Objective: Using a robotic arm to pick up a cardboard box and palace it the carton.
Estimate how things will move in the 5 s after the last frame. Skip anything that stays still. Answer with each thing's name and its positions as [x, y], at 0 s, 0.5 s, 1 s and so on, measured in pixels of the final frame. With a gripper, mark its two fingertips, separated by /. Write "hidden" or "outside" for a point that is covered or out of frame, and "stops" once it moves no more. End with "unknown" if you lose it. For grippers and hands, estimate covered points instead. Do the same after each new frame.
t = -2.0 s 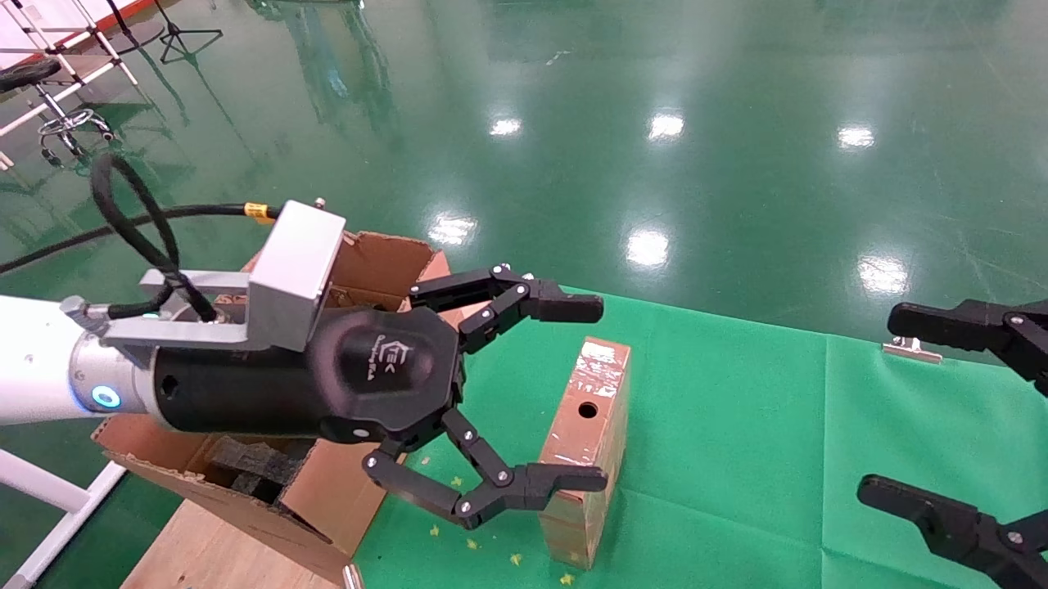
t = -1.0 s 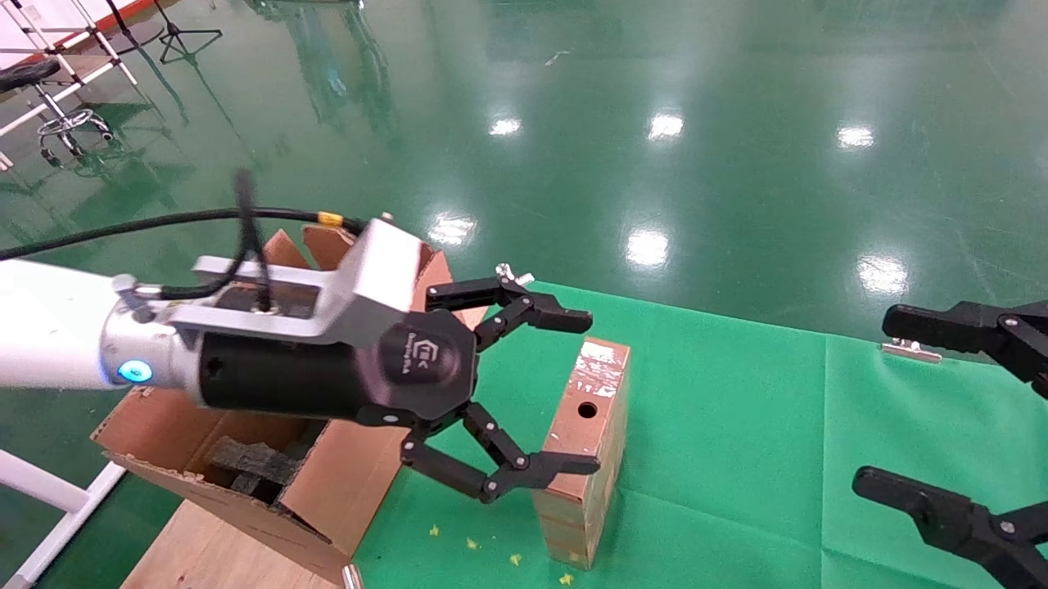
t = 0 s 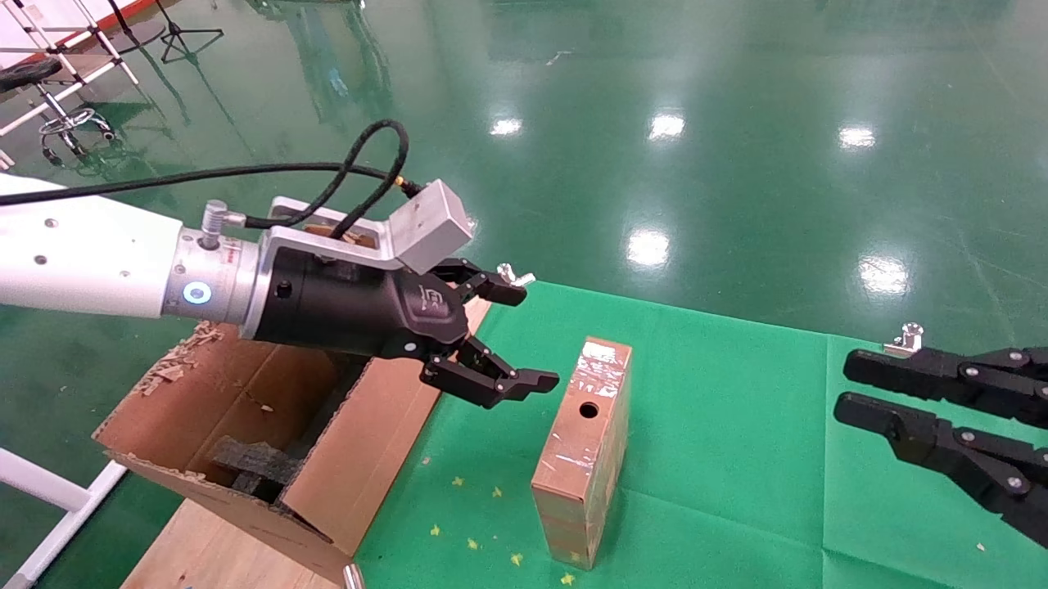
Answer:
small brown cardboard box: [581, 452] [581, 452] [581, 452] [581, 452] [581, 452] [582, 444] [584, 404] [490, 177] [259, 239] [224, 334] [233, 356]
robot's left gripper: [551, 369]/[531, 297] [579, 354]/[545, 297] [633, 373]/[575, 335] [652, 440]/[590, 396] [648, 444]/[588, 398] [645, 443]/[591, 402] [629, 394]/[597, 369] [474, 171]/[458, 158] [294, 223]/[278, 211] [244, 300]/[230, 291] [243, 333]/[229, 326]
robot's right gripper: [1008, 459]/[1016, 409] [1006, 438]/[1008, 426] [1006, 436]/[1008, 428] [1007, 436]/[1008, 428] [1007, 436]/[1008, 427] [1007, 453]/[1014, 413] [1022, 496]/[1039, 385] [1046, 532]/outside outside stops

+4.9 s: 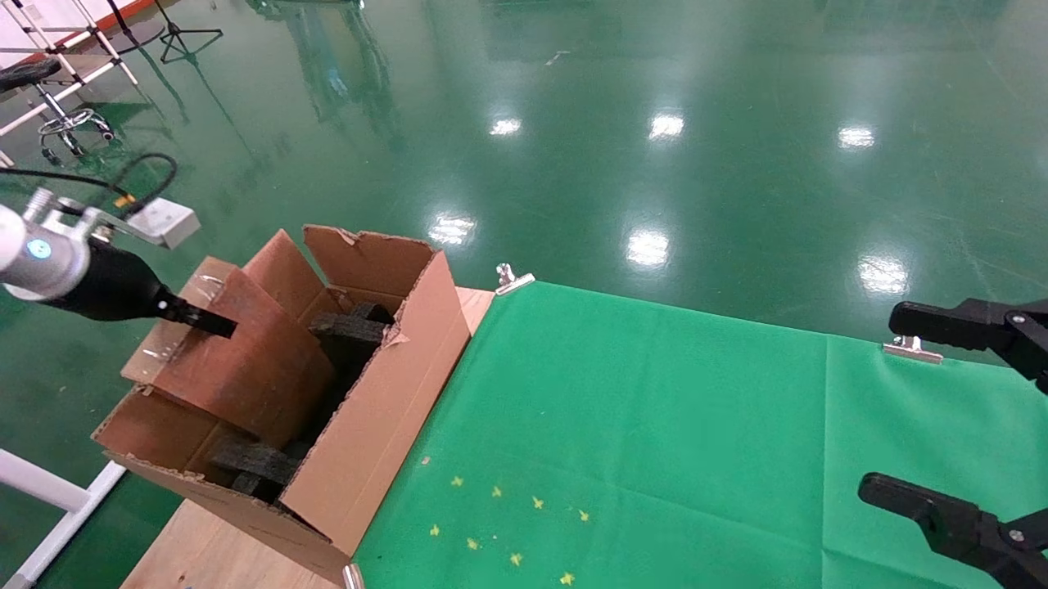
small brown cardboard box: [229, 352] [249, 375] [257, 371] [286, 392] [310, 409] [314, 412] [314, 412] [314, 412] [314, 412] hidden hidden
robot's left gripper: [238, 325]/[225, 318] [260, 351]/[248, 346] [264, 347]/[251, 342] [267, 348]/[245, 339] [290, 299]/[254, 283] [309, 222]/[262, 196] [361, 242]/[318, 215] [468, 281]/[435, 247] [545, 317]/[518, 266] [593, 379]/[578, 288] [596, 481]/[598, 330]

